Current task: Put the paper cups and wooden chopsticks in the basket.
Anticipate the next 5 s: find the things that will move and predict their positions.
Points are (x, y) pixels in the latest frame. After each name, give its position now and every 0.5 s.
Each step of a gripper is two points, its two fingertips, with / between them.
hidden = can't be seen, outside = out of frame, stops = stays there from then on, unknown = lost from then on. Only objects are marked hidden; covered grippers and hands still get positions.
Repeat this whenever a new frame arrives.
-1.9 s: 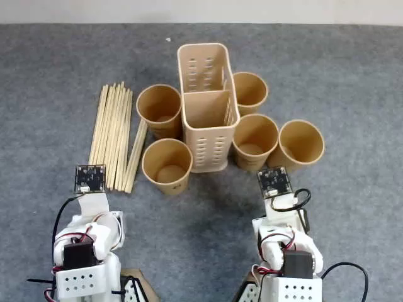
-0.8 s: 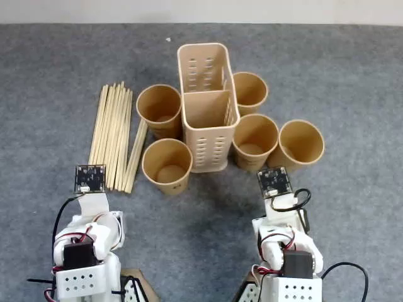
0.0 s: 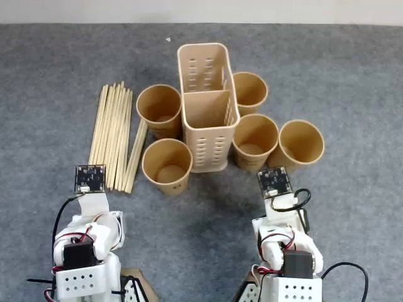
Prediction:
brown paper cup: (167, 166) (167, 166) (167, 166) (167, 166) (167, 166) (167, 166) (167, 166) (166, 167) (164, 167) (160, 166) (154, 161)
brown paper cup: (296, 146) (296, 146) (296, 146) (296, 146) (296, 146) (296, 146) (295, 147) (293, 148) (294, 149) (315, 124) (328, 116)
left gripper: (94, 205)/(101, 205) (94, 205)/(101, 205) (98, 205)/(104, 205) (102, 203)/(108, 204) (76, 202)/(83, 202) (62, 190)/(76, 190) (86, 139)/(119, 140) (117, 145)/(149, 152) (135, 160)/(157, 167) (137, 161)/(149, 166) (132, 157)/(139, 160)
right gripper: (278, 208)/(272, 208) (278, 208)/(272, 208) (281, 206)/(274, 206) (300, 193)/(286, 191) (328, 160)/(304, 158) (322, 145)/(299, 142) (318, 149)/(297, 145) (313, 150)/(297, 146) (311, 148)/(304, 146) (333, 126)/(326, 123) (347, 119)/(340, 116)

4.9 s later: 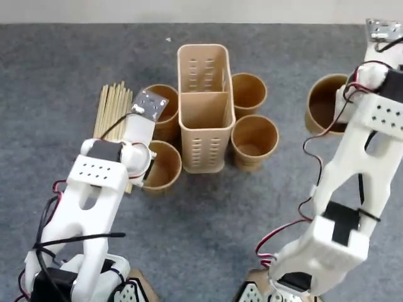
brown paper cup: (157, 167) (139, 134) (155, 85) (192, 60) (208, 63) (206, 69) (204, 71) stops
brown paper cup: (331, 106) (313, 154) (288, 155) (271, 137) (268, 133) (269, 130) (258, 113) (240, 89) (222, 65) (214, 64) (209, 67)
left gripper: (137, 164)/(144, 166) (114, 132)/(121, 135) (126, 82)/(133, 85) (164, 59)/(170, 62) (183, 65)/(199, 70) (155, 53)/(185, 54) (127, 67)/(159, 62) (113, 107)/(143, 100) (99, 147)/(127, 139) (96, 155)/(123, 147) (94, 151)/(123, 143)
right gripper: (350, 110)/(343, 108) (335, 153)/(327, 152) (310, 150)/(303, 151) (295, 130)/(287, 130) (293, 125)/(285, 125) (293, 123)/(286, 124) (282, 109)/(275, 110) (264, 87)/(257, 88) (245, 65)/(239, 67) (240, 59)/(228, 61) (244, 61)/(226, 64)

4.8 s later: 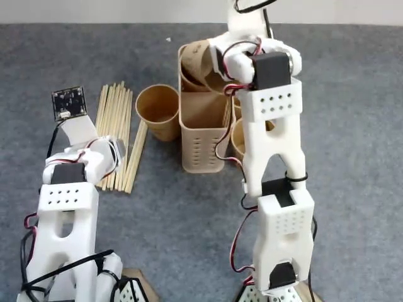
brown paper cup: (160, 112) (160, 112) (160, 112) (160, 112) (160, 112) (149, 98) (140, 72) (148, 42) (196, 45) (203, 49) (210, 57)
brown paper cup: (254, 142) (254, 142) (254, 142) (254, 142) (254, 142) (254, 142) (254, 142) (254, 143) (252, 143) (254, 134) (269, 111)
left gripper: (96, 155)/(123, 147) (93, 146)/(121, 138) (89, 137)/(119, 130) (117, 101)/(150, 102) (133, 103)/(156, 104) (131, 94)/(138, 95) (117, 65)/(124, 67) (116, 30)/(123, 32) (163, 32)/(171, 34) (174, 42)/(183, 45) (182, 57)/(202, 64)
right gripper: (238, 58)/(223, 60) (252, 66)/(231, 69) (267, 74)/(240, 78) (285, 137)/(259, 141) (285, 145)/(261, 148) (281, 142)/(259, 144) (280, 142)/(258, 144) (276, 143)/(256, 146) (269, 145)/(255, 147) (274, 134)/(267, 134) (295, 110)/(288, 110)

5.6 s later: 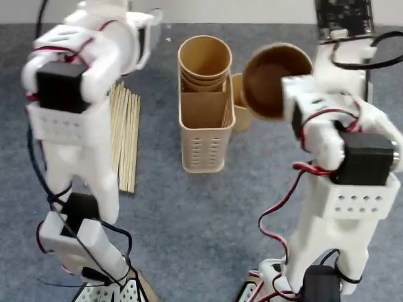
brown paper cup: (278, 81) (223, 50) (210, 48) (213, 49) (209, 52) (206, 54) (204, 55) (204, 55) (203, 55) (202, 55) (196, 54)
left gripper: (125, 19)/(158, 16) (64, 67)/(98, 60) (88, 122)/(117, 120) (109, 138)/(135, 138) (106, 143)/(131, 142) (104, 148)/(128, 145) stops
right gripper: (309, 82)/(300, 83) (252, 49)/(244, 51) (236, 49)/(228, 51) (245, 55)/(232, 57) (269, 75)/(248, 79) (293, 96)/(263, 101) (288, 103)/(260, 107) (273, 101)/(254, 103) (271, 96)/(256, 95) (284, 79)/(265, 78) (277, 90)/(259, 89)

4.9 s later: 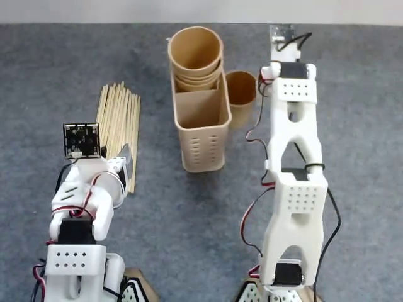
brown paper cup: (196, 54) (197, 54) (198, 53) (198, 53) (198, 53) (198, 53) (197, 58) (199, 59) stops
brown paper cup: (238, 99) (240, 98) (240, 98) (245, 92) (269, 59) (246, 22) (203, 43) (203, 48) (203, 54) (202, 57) (202, 58)
right gripper: (276, 91)/(259, 91) (277, 83)/(258, 82) (269, 90)/(249, 89) (266, 92)/(248, 92) (291, 64)/(284, 63) (280, 18)/(271, 18) (229, 43)/(222, 45) (228, 51)/(221, 53) (227, 59)/(219, 61) (234, 67)/(224, 69) (255, 75)/(238, 77)

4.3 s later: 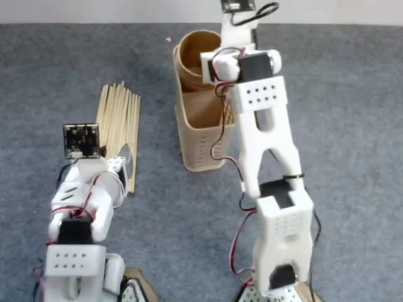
brown paper cup: (200, 72) (200, 71) (200, 71) (198, 71) (186, 72) (191, 72) (198, 73) (200, 74) (194, 74) (198, 74) (198, 74)
brown paper cup: (200, 69) (200, 69) (200, 69) (198, 69) (185, 69) (191, 69) (198, 70) (200, 72) (194, 72) (198, 71) (198, 71)
brown paper cup: (201, 65) (201, 65) (200, 65) (198, 66) (184, 66) (190, 66) (198, 67) (200, 69) (195, 69) (198, 68) (198, 68)
brown paper cup: (201, 61) (201, 61) (201, 61) (197, 62) (183, 62) (190, 62) (198, 64) (200, 65) (195, 65) (198, 64) (198, 64)
brown paper cup: (203, 57) (202, 57) (201, 58) (198, 58) (183, 59) (190, 59) (198, 60) (200, 62) (195, 62) (198, 61) (198, 61)
beige plastic basket: (203, 108) (204, 108) (204, 108) (202, 108) (192, 108) (196, 109) (200, 110) (200, 111) (192, 111) stops
left gripper: (103, 149)/(127, 145) (104, 149)/(128, 145) (106, 149)/(130, 145) (107, 148)/(131, 145) (107, 148)/(131, 145) (106, 145)/(130, 142) (144, 123)/(155, 126) (149, 120)/(156, 121) (137, 115)/(144, 116) (100, 106)/(111, 106) (76, 117)/(96, 117)
right gripper: (226, 64)/(218, 66) (247, 72)/(232, 74) (267, 80)/(247, 82) (278, 91)/(254, 92) (249, 113)/(235, 115) (237, 130)/(229, 131) (237, 140)/(230, 141) (237, 142)/(230, 143) (230, 143)/(224, 145) (246, 140)/(239, 141) (285, 123)/(278, 123)

